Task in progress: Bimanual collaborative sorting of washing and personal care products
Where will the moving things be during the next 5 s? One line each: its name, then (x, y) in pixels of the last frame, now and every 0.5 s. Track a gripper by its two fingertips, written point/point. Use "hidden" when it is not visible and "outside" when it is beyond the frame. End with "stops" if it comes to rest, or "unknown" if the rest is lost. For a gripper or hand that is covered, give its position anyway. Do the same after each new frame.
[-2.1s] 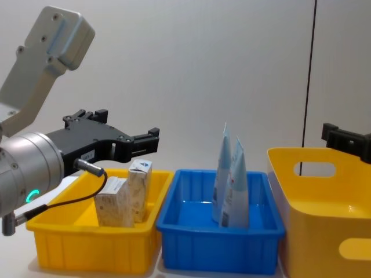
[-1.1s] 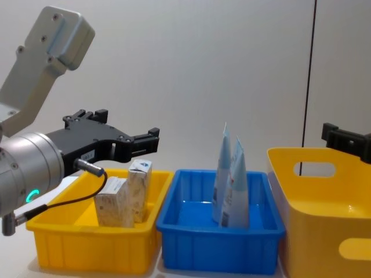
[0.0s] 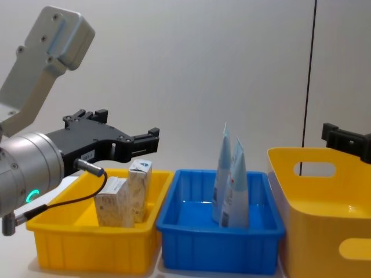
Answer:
left gripper: (155, 136)/(103, 116) (150, 147)/(99, 128) (142, 169)/(92, 151) (138, 183)/(89, 167) (134, 187)/(86, 173) (131, 191)/(83, 178) (130, 193)/(83, 183) (132, 193)/(86, 186) (130, 196)/(85, 189) (122, 196)/(93, 191) (118, 196)/(97, 192)

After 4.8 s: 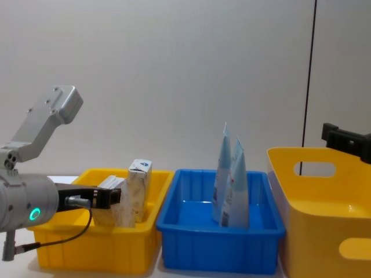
white floral tissue pack: (113, 210) (113, 210) (115, 185) (118, 137) (140, 105) (163, 80) (191, 75) (215, 77) (232, 90) (247, 103) (256, 109)
left gripper: (118, 196)/(97, 192) (118, 196)/(97, 192) (120, 170)/(98, 163) (122, 120)/(100, 111) (142, 88)/(122, 75) (164, 60)/(145, 45) (190, 53)/(172, 37) (213, 54)/(196, 38) (230, 67)/(214, 51) (246, 79)/(229, 63) (254, 85)/(237, 68)

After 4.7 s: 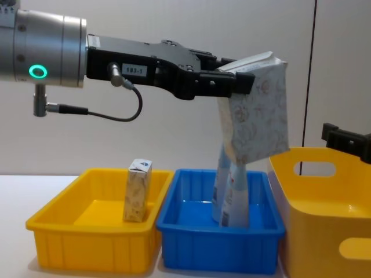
white floral tissue pack: (253, 108) (257, 110) (261, 111) stops
left gripper: (252, 84)/(235, 67) (256, 86)/(239, 69) (260, 87)/(242, 70) stops
right gripper: (325, 131)/(370, 119) (324, 131)/(370, 118) (323, 131)/(370, 118) (320, 128)/(368, 116) (318, 126)/(359, 110) (339, 137)/(363, 110) (345, 144)/(359, 114) (332, 145)/(342, 115) (309, 148)/(315, 118) (283, 150)/(289, 120) (267, 152)/(275, 121)

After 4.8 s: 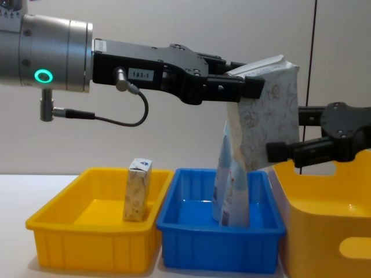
white floral tissue pack: (264, 112) (264, 113) (264, 113) (263, 112) (261, 111) (275, 107) (299, 103) (322, 98) (345, 95) (367, 93) hidden
left gripper: (262, 88)/(245, 71) (262, 88)/(245, 70) (262, 88)/(246, 70) (263, 89)/(246, 70) (266, 91)/(244, 69) (267, 93)/(243, 68) (268, 94)/(241, 67) (269, 96)/(239, 66) (266, 97)/(235, 68) (260, 98)/(229, 71) (237, 101)/(202, 78)
right gripper: (269, 152)/(277, 120) (263, 151)/(271, 123) (257, 149)/(265, 127) (253, 147)/(260, 128) (252, 146)/(259, 127) (264, 141)/(271, 124) (285, 136)/(291, 119) (306, 130)/(312, 114) (333, 124)/(337, 110) (363, 119)/(365, 106) outside

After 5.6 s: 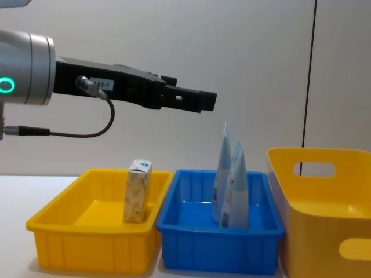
white floral tissue pack: hidden (370, 116) (369, 126) (368, 137) (366, 187) (364, 246) stops
left gripper: (214, 101)/(176, 85) (209, 103)/(169, 86) (208, 103)/(167, 87) stops
right gripper: outside outside outside (355, 162)/(370, 155) (348, 165)/(370, 158) (339, 169)/(370, 160) (323, 167)/(370, 159) (285, 159)/(337, 148) (250, 157)/(301, 145) (239, 161)/(288, 150) (227, 165)/(274, 154)

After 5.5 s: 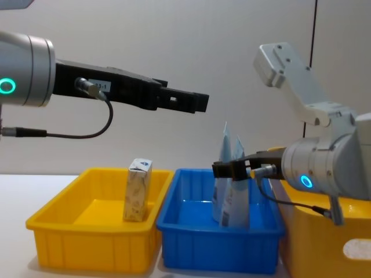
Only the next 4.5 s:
light blue and white tube: (235, 192) (235, 191) (236, 191) (238, 184) (241, 133) (266, 100) (292, 67) (317, 75) (341, 144) (366, 212)
right gripper: (215, 170)/(260, 159) (223, 169)/(249, 162) (230, 168)/(239, 164) (231, 160)/(240, 157) (242, 101)/(251, 98) (270, 65)/(279, 61) (298, 28)/(308, 24) (316, 12)/(332, 9) (320, 27)/(350, 26) (323, 42)/(367, 43)

